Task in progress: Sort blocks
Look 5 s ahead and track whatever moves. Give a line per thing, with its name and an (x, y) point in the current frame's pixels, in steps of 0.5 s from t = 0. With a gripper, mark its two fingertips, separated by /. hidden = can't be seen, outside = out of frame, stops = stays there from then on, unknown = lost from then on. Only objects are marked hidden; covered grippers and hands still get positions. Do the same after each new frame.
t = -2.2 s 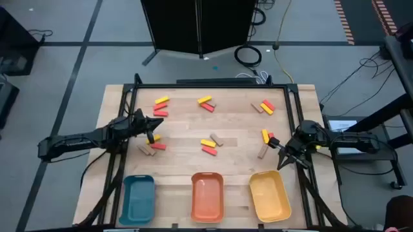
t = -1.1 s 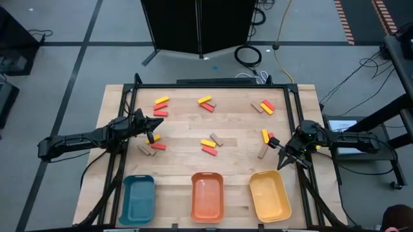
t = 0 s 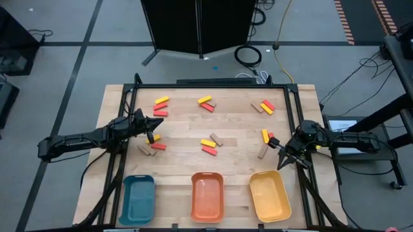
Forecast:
robot's left gripper: (164, 120)/(164, 120) (164, 120)/(164, 120) (164, 120)/(164, 120) (164, 120)/(164, 120) (163, 117)/(163, 117) (164, 114)/(164, 114) (173, 112)/(174, 118) (175, 114)/(176, 120) (176, 118)/(177, 124) stops
robot's right gripper: (278, 170)/(278, 170) (278, 170)/(278, 170) (278, 170)/(278, 170) (270, 162)/(270, 162) (259, 118)/(259, 118) (261, 106)/(261, 105) (258, 131)/(264, 130) (261, 142)/(268, 142) (262, 147)/(268, 146) (261, 150)/(268, 150) (262, 152)/(265, 152)

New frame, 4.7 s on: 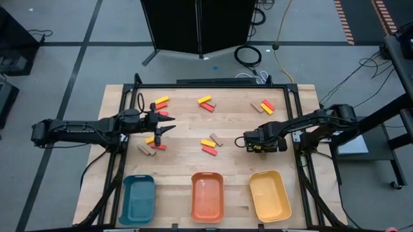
gray-brown wooden block: (263, 151) (263, 151) (224, 141) (190, 146) (168, 165) (157, 171) (146, 177) (143, 179) (145, 179) (145, 180) (143, 184)
robot's left gripper: (175, 119)/(176, 125) (175, 119)/(176, 125) (171, 116)/(172, 122) (154, 106)/(157, 112) (152, 106)/(154, 111) stops
robot's right gripper: (261, 152)/(267, 152) (260, 152)/(263, 151) (223, 141)/(225, 139) (188, 153)/(188, 149) (160, 169)/(158, 165) (150, 179)/(148, 176) (145, 181)/(143, 177) (146, 182)/(144, 179) stops

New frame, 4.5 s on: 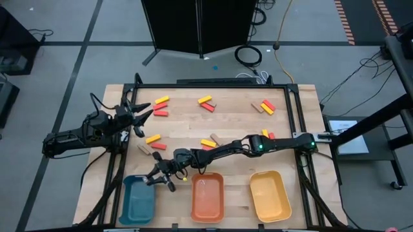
gray-brown wooden block: (145, 180) (143, 184) (140, 188) (138, 191) stops
robot's right gripper: (146, 183)/(145, 179) (147, 184)/(144, 177) (146, 170)/(143, 163) (190, 146)/(189, 139) (198, 109)/(198, 102) (210, 91)/(214, 87) (214, 103)/(217, 99) stops

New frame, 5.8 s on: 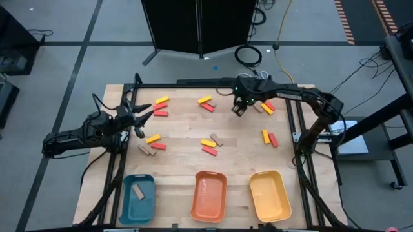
robot's right gripper: (240, 104)/(245, 100) (251, 104)/(256, 100) (253, 106)/(257, 101) (251, 115)/(256, 110) (252, 105)/(257, 101) (256, 108)/(263, 106) (256, 105)/(262, 104) (254, 106)/(261, 105) (256, 108)/(258, 108) (248, 106)/(250, 105) (216, 116)/(218, 114)

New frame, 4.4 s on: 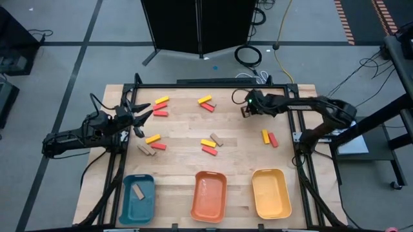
gray-brown wooden block: hidden hidden (188, 142) (162, 187) (145, 186) stops
robot's right gripper: (252, 107)/(254, 106) (221, 111)/(223, 110) (185, 149)/(186, 146) (164, 190)/(162, 186) (146, 188)/(145, 184) (145, 184)/(144, 181) (145, 186)/(144, 183) (145, 185)/(144, 180) (146, 186)/(143, 178) (158, 169)/(157, 162) (202, 131)/(204, 125)

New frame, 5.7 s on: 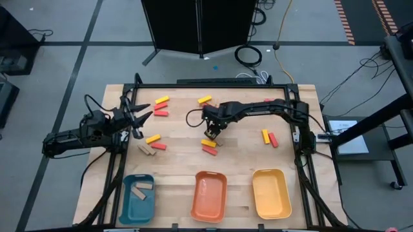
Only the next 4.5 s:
gray-brown wooden block: (216, 140) (216, 140) (216, 140) (216, 140) (216, 140) hidden hidden (182, 140) (164, 157) (147, 174)
robot's right gripper: (214, 129)/(218, 125) (208, 136)/(212, 132) (209, 135)/(213, 131) (209, 135)/(214, 131) (212, 137)/(216, 133) (213, 140)/(217, 136) (210, 135)/(212, 133) (177, 147)/(177, 144) (151, 174)/(150, 170) (142, 179)/(141, 176)

